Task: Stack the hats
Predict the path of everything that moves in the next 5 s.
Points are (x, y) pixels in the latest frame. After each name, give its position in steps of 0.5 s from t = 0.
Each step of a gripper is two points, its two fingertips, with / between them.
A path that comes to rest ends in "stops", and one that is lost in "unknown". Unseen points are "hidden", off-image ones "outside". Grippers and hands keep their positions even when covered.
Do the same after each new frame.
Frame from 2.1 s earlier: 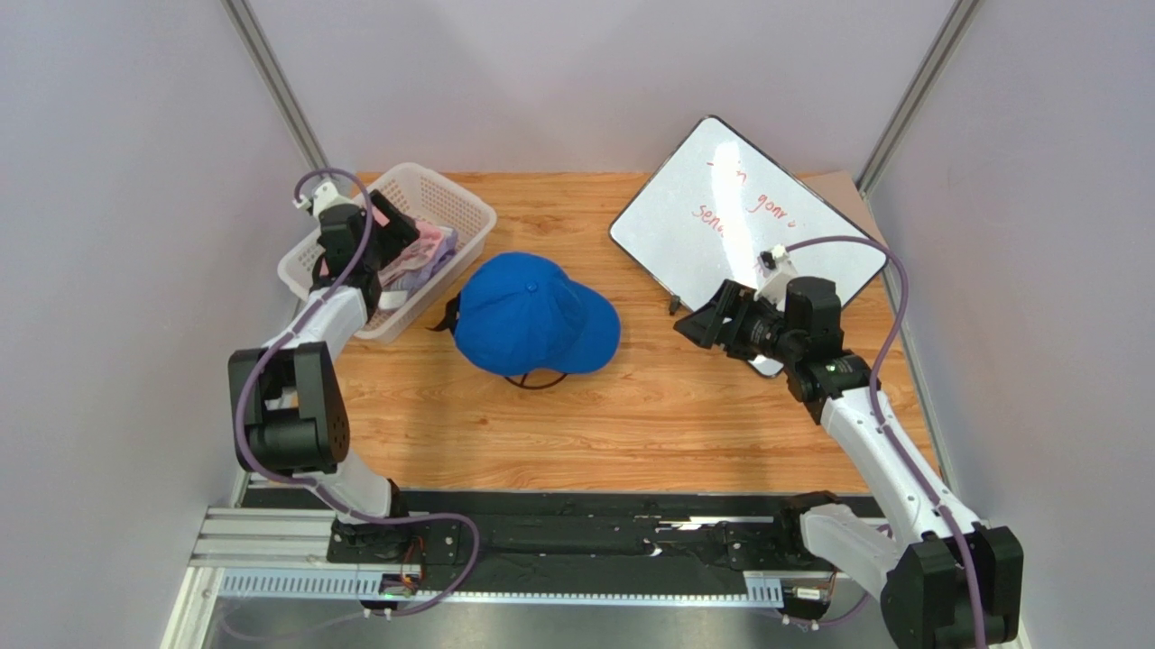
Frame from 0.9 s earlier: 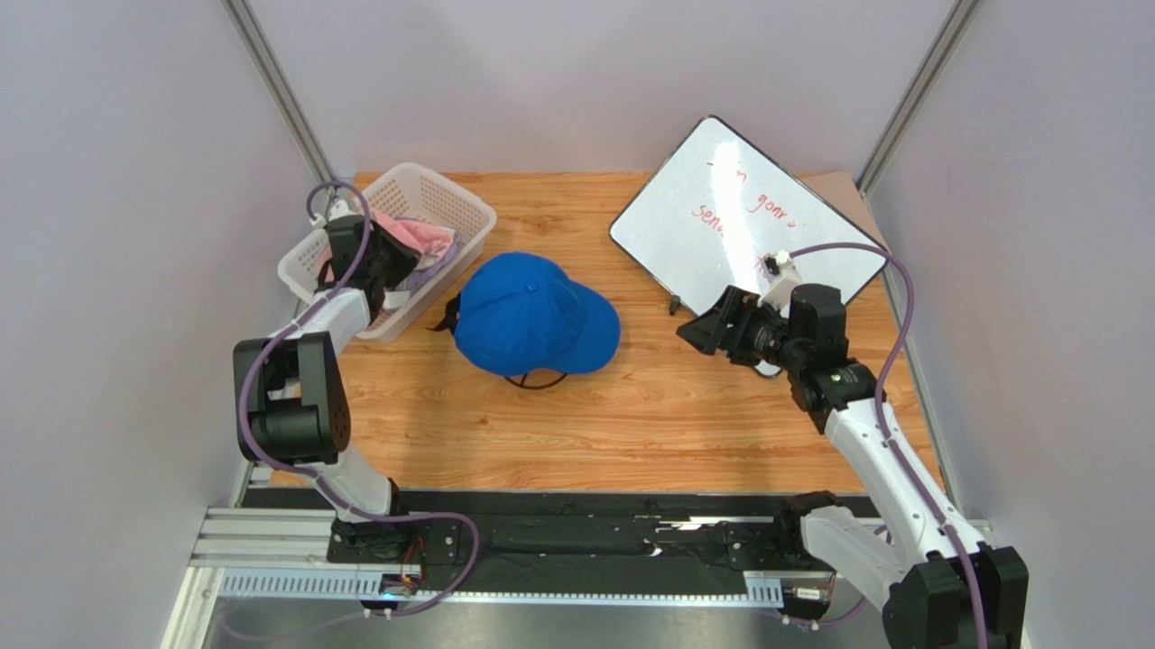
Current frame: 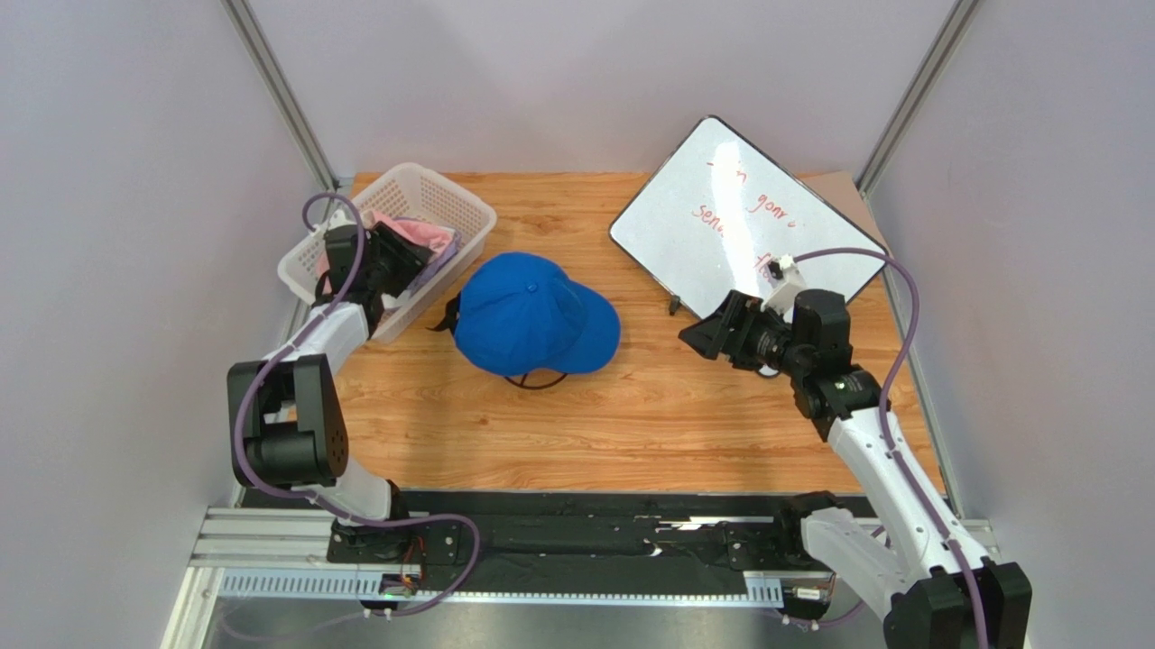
pink cap: (388, 254) (388, 254) (388, 254) (388, 254) (388, 254) (389, 252) (393, 230) (426, 192) (491, 186) (583, 195) (624, 209)
robot's left gripper: (416, 268)/(430, 251) (419, 257)/(432, 239) (421, 251)/(434, 232) (425, 252)/(437, 232) (426, 256)/(438, 234) (429, 227)/(429, 226) (399, 175)/(399, 175) (363, 120)/(363, 120) (477, 96)/(477, 96) (616, 120)/(616, 120) (652, 124)/(652, 124)
robot's right gripper: (680, 334)/(708, 340) (682, 336)/(710, 341) (683, 343)/(711, 348) (685, 345)/(713, 349) (685, 344)/(714, 349) (684, 345)/(713, 351) (684, 336)/(713, 341) (653, 333)/(675, 331) (583, 353)/(600, 337) (573, 363)/(597, 346) (595, 325)/(629, 314)

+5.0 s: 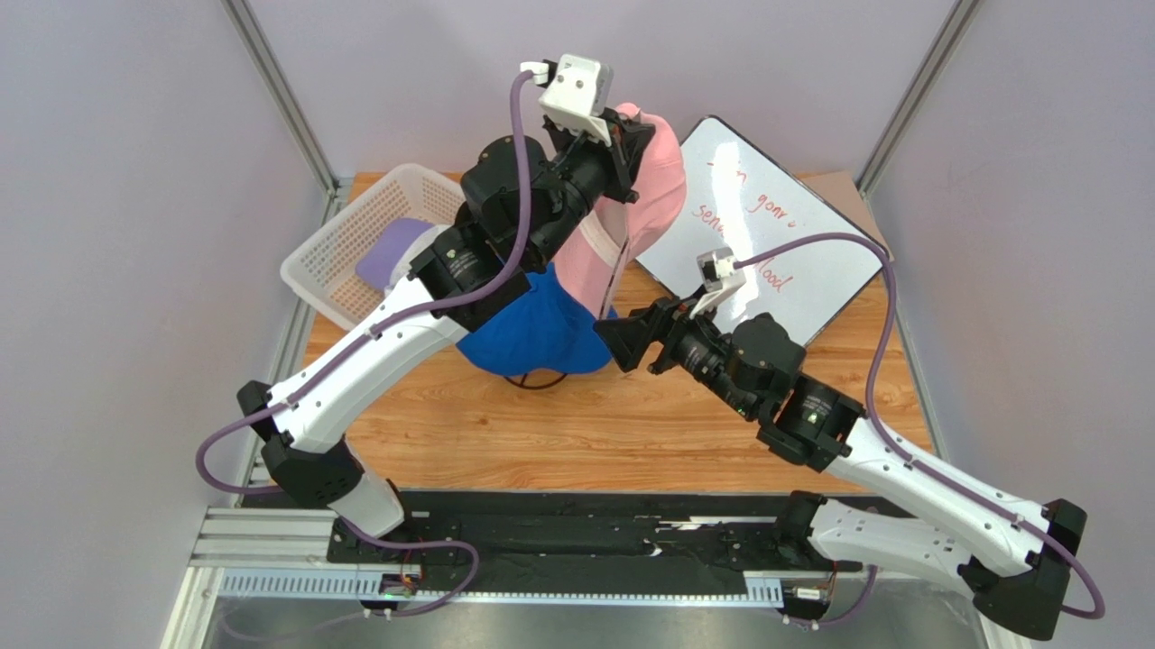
pink cap: (624, 209) (650, 209) (656, 211) (618, 218) (575, 207) (554, 223) (530, 256) (524, 276) (518, 288) stops
robot's left gripper: (652, 124)/(652, 124) (682, 132)/(682, 132) (694, 139)/(694, 139) (664, 154)/(664, 154) (566, 186)/(566, 186) (526, 227)/(526, 227) (491, 280)/(491, 280) (463, 303)/(463, 303) (459, 315)/(459, 315) stops
robot's right gripper: (595, 325)/(629, 314) (593, 320)/(630, 309) (609, 300)/(646, 294) (644, 284)/(644, 284) (632, 268)/(632, 268) (619, 284)/(619, 284) (604, 302)/(605, 302) (613, 318)/(654, 308) (610, 319)/(652, 303) (602, 315)/(622, 321) (585, 302)/(595, 313)

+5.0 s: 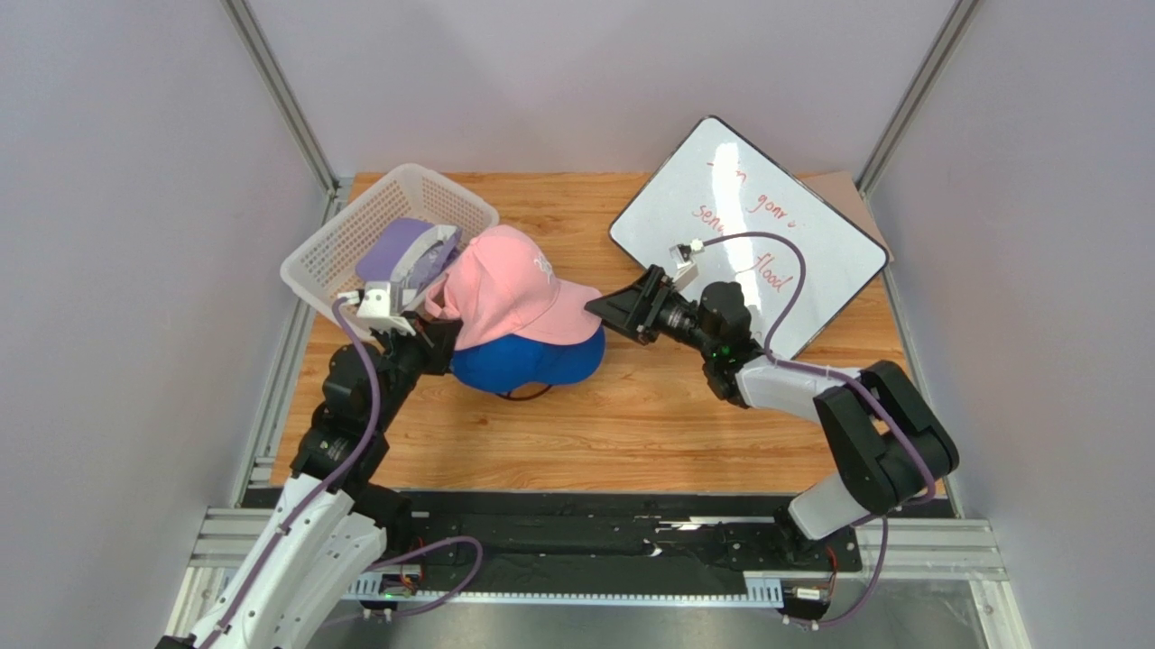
pink cap: (514, 290) (511, 290) (513, 292) (518, 296) (525, 314) (529, 318) (532, 319) (534, 319) (538, 318) (543, 314) (547, 307)
robot's left gripper: (458, 319)/(458, 319) (459, 321)/(459, 321) (459, 324)/(459, 324) (456, 325)/(456, 325) (458, 339)/(460, 339) (400, 338)/(436, 326) (411, 326)/(440, 315) (434, 322)/(450, 317) (445, 310)/(445, 310) (455, 297)/(455, 297) (465, 290)/(465, 290)
robot's right gripper: (586, 303)/(596, 314) (583, 286)/(585, 289) (582, 282)/(582, 282) (592, 294)/(592, 294) (599, 319)/(599, 319) (603, 322)/(603, 322) (607, 325)/(607, 325) (608, 326)/(608, 326) (612, 327)/(612, 327) stops

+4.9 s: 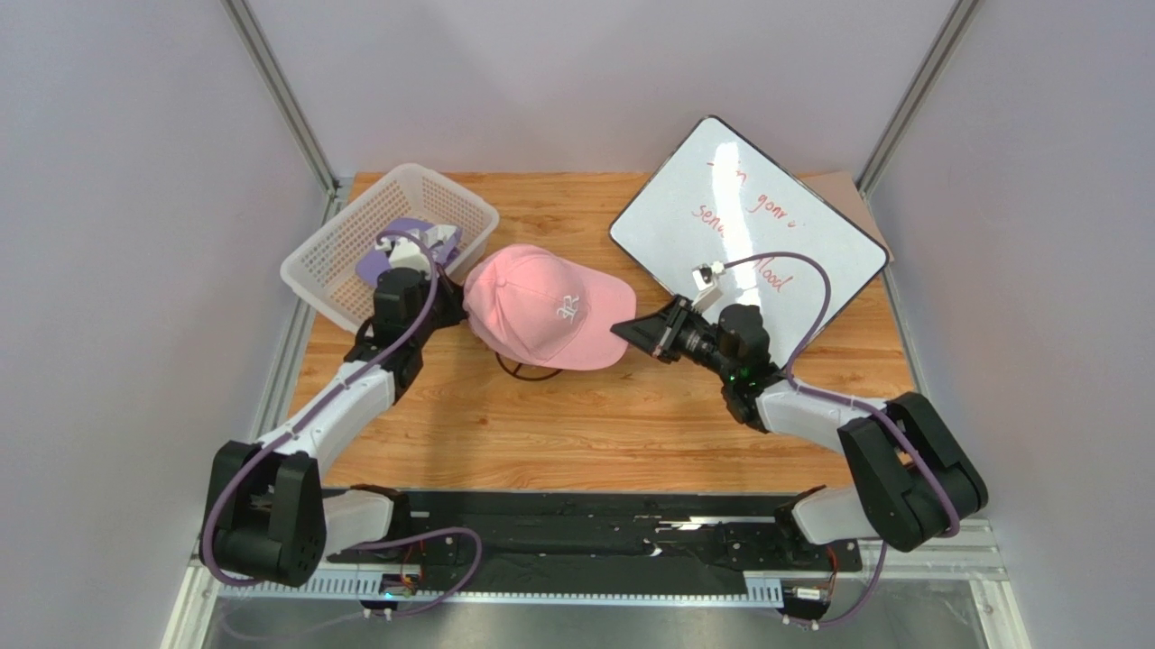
robot's left gripper: (464, 291)/(464, 291) (461, 289)/(461, 289) (461, 288)/(461, 288) (463, 288)/(463, 288) (462, 287)/(462, 287) (464, 284)/(464, 284) (451, 288)/(467, 285) (408, 292)/(455, 278) (400, 288)/(449, 277) (380, 293)/(431, 279) (390, 251)/(443, 245)
robot's right gripper: (617, 328)/(617, 328) (622, 319)/(622, 319) (627, 316)/(639, 322) (619, 313)/(629, 318) (620, 304)/(620, 304) (620, 304)/(620, 304) (622, 299)/(623, 299) (637, 289)/(658, 301) (630, 289)/(656, 290) (639, 300)/(666, 296) (647, 314)/(675, 310)

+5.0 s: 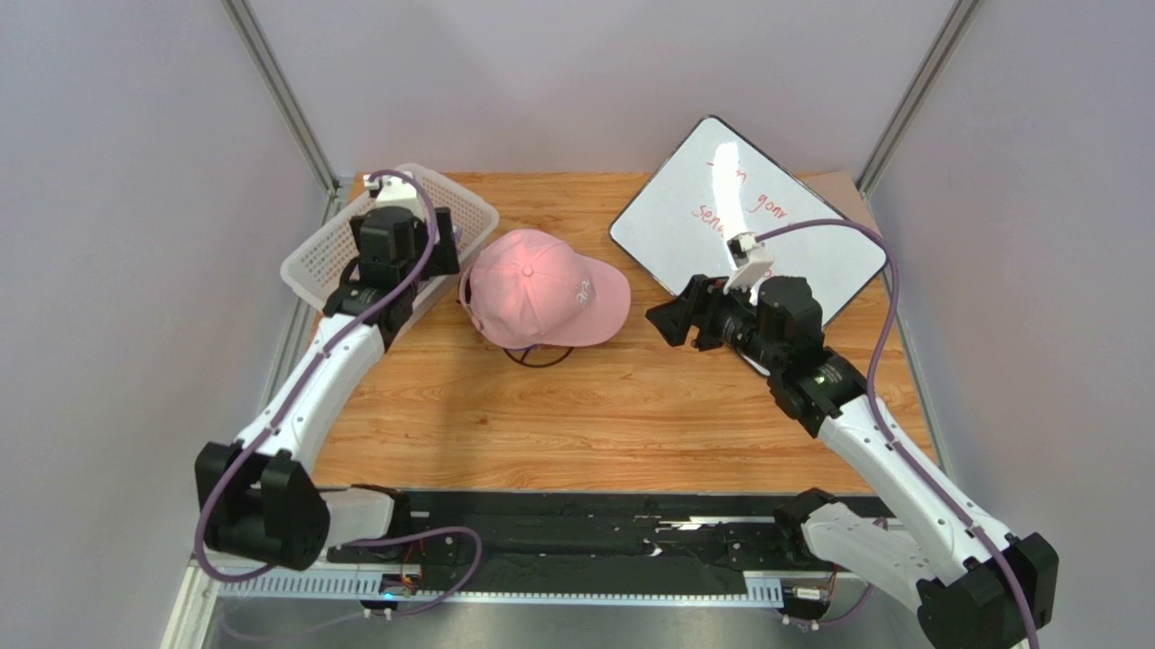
purple cap: (408, 260) (408, 260) (408, 260) (412, 242) (433, 229) (527, 243) (585, 254) (598, 262) (592, 265) (593, 255) (570, 257)
robot's left gripper: (391, 251)/(443, 245) (407, 246)/(453, 243) (434, 259)/(434, 259) (394, 212)/(394, 212) (377, 152)/(377, 152) (515, 163)/(515, 163) (590, 162)/(590, 162) (593, 162)/(593, 162) (599, 168)/(599, 168) (559, 169)/(559, 169) (481, 208)/(481, 208)
robot's right gripper: (648, 314)/(676, 310) (655, 322)/(684, 318) (659, 324)/(688, 320) (659, 329)/(688, 325) (639, 328)/(661, 317) (625, 353)/(637, 332) (630, 355)/(644, 322) (634, 336)/(651, 297) (626, 347)/(633, 304) (628, 321)/(628, 321) (622, 305)/(622, 305)

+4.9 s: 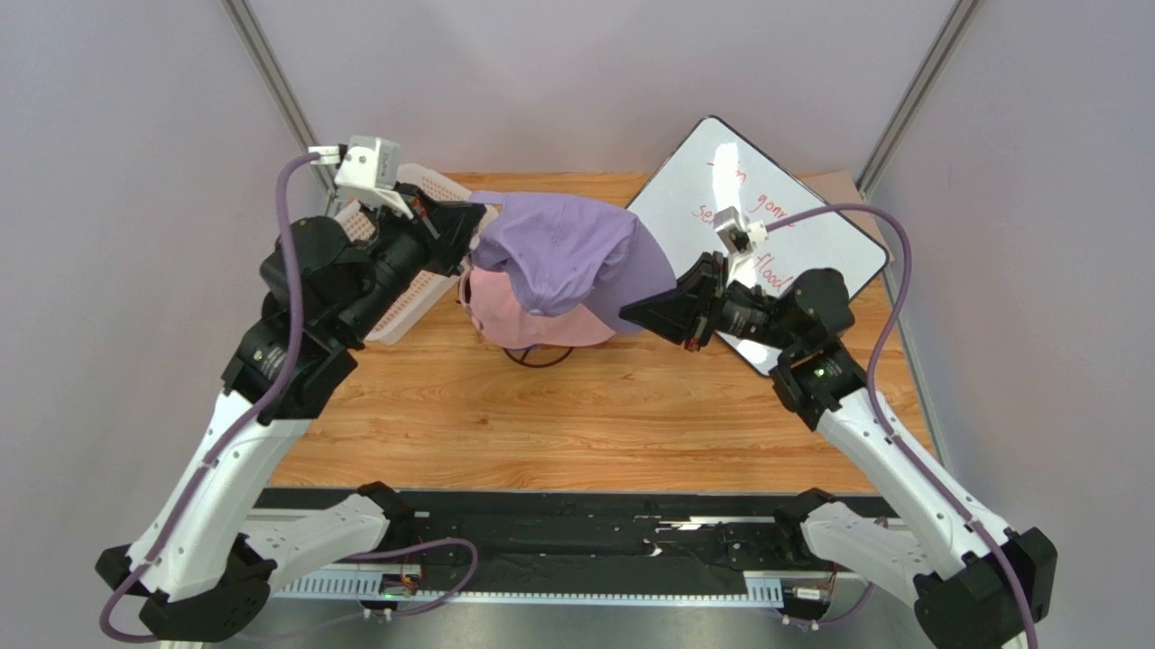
purple cap: (572, 256) (556, 267) (545, 271) (535, 271) (531, 276) (532, 281) (534, 282) (541, 283) stops
robot's left gripper: (482, 202)/(482, 202) (464, 216)/(464, 216) (460, 224)/(460, 224) (446, 241)/(446, 241) (452, 242)/(452, 242) (452, 243)/(452, 243) (447, 252)/(447, 252) (452, 263)/(452, 263) (459, 272)/(459, 272) (468, 273)/(468, 273) (475, 273)/(475, 273)
robot's right gripper: (623, 307)/(623, 307) (614, 301)/(614, 301) (607, 290)/(607, 290) (615, 262)/(615, 267) (610, 269)/(609, 278) (595, 283)/(597, 292) (598, 278)/(598, 278) (611, 270)/(611, 270) stops

